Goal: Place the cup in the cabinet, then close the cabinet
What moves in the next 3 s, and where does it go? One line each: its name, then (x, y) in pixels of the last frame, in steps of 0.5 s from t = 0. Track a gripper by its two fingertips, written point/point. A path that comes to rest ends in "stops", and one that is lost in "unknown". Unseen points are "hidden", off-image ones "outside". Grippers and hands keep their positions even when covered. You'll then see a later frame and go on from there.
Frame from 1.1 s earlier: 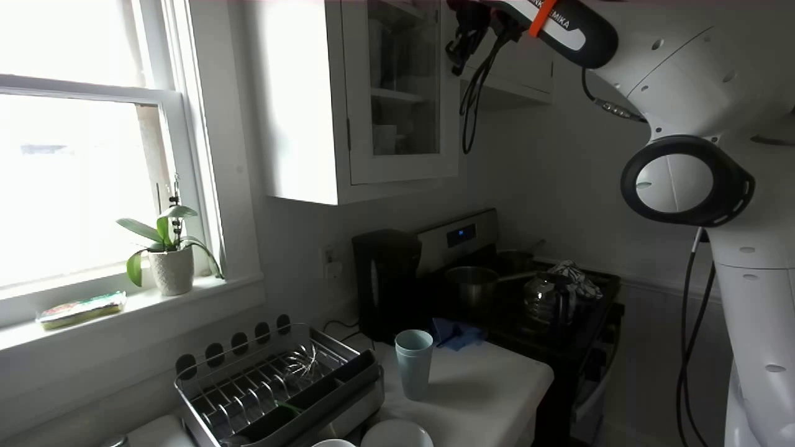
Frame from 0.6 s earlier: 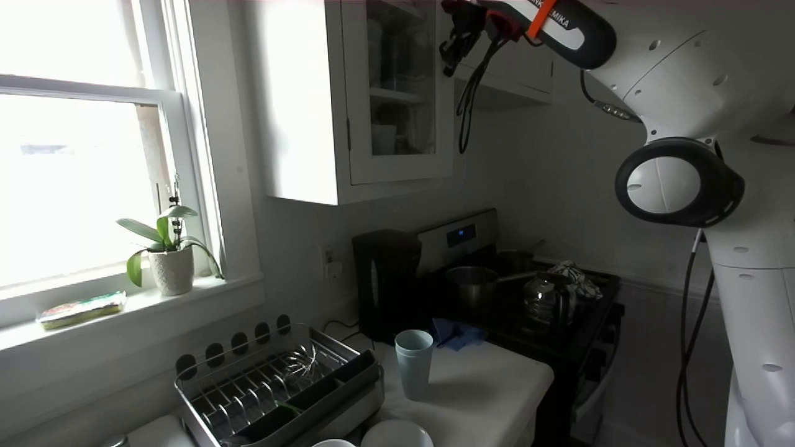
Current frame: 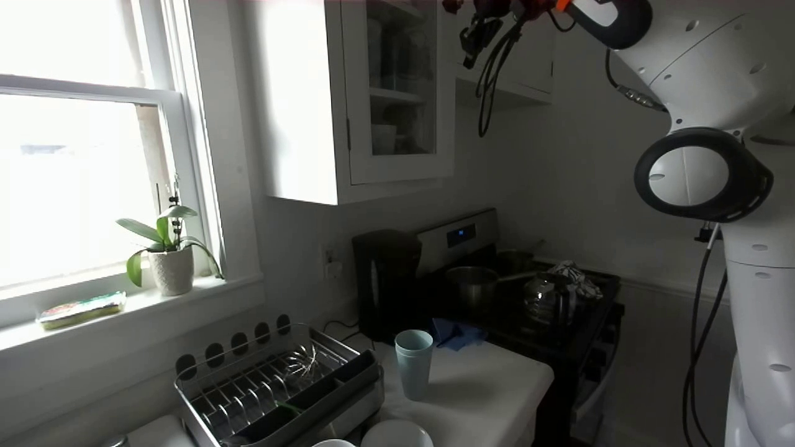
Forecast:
gripper: (471, 66)/(470, 66) (492, 64)/(492, 64) (507, 64)/(507, 64) (523, 62)/(522, 62) (535, 56)/(535, 56) (542, 55)/(530, 59) (542, 56)/(527, 60)

